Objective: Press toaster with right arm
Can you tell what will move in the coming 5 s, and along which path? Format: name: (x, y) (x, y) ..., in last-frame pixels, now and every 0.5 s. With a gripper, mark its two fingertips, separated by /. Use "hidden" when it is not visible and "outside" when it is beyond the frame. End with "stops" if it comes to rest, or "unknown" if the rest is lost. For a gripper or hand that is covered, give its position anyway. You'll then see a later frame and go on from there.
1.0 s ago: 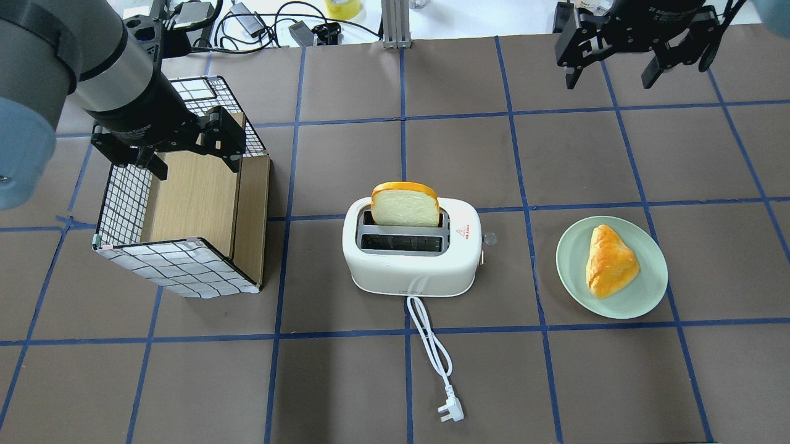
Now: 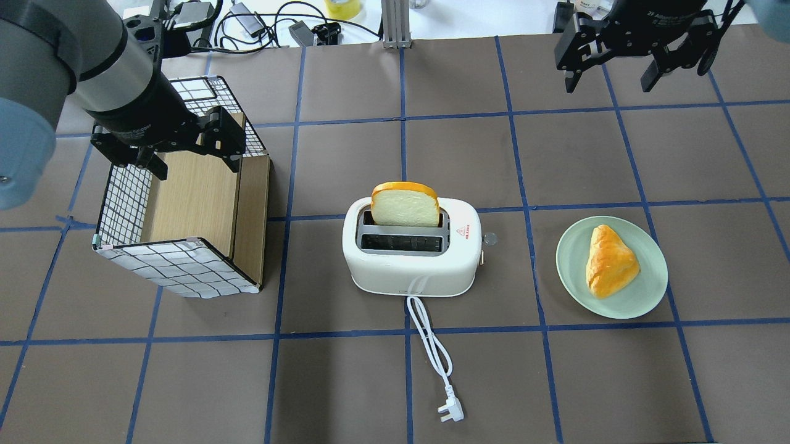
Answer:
bread slice: (405, 208) (405, 208) (405, 208) (405, 208) (405, 208) (405, 208) (405, 210) (406, 213) (407, 216) (408, 220) (411, 223)
robot's right gripper: (570, 89)/(641, 88) (567, 91)/(637, 90) (537, 133)/(576, 137) (521, 175)/(521, 175) (501, 203)/(501, 203) (492, 221)/(492, 222) (488, 234)/(488, 234) (488, 238)/(489, 238) (489, 239)/(489, 239) stops

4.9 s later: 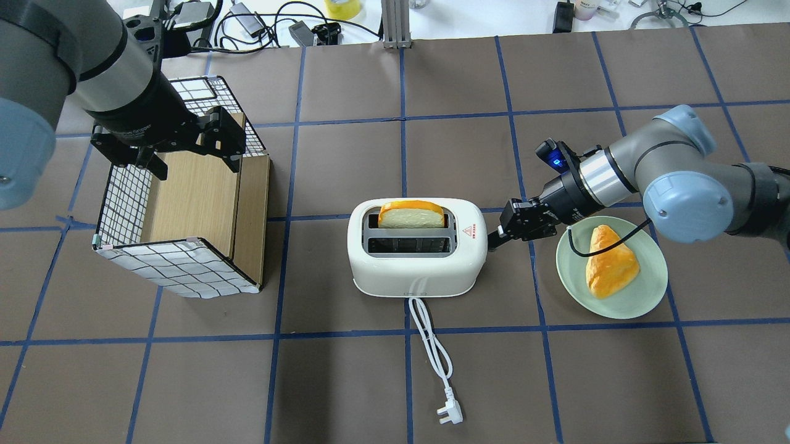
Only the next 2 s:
robot's right gripper: (491, 244)/(491, 244) (492, 244)/(492, 244) (493, 243)/(493, 243) (501, 227)/(501, 227) (545, 182)/(546, 182)

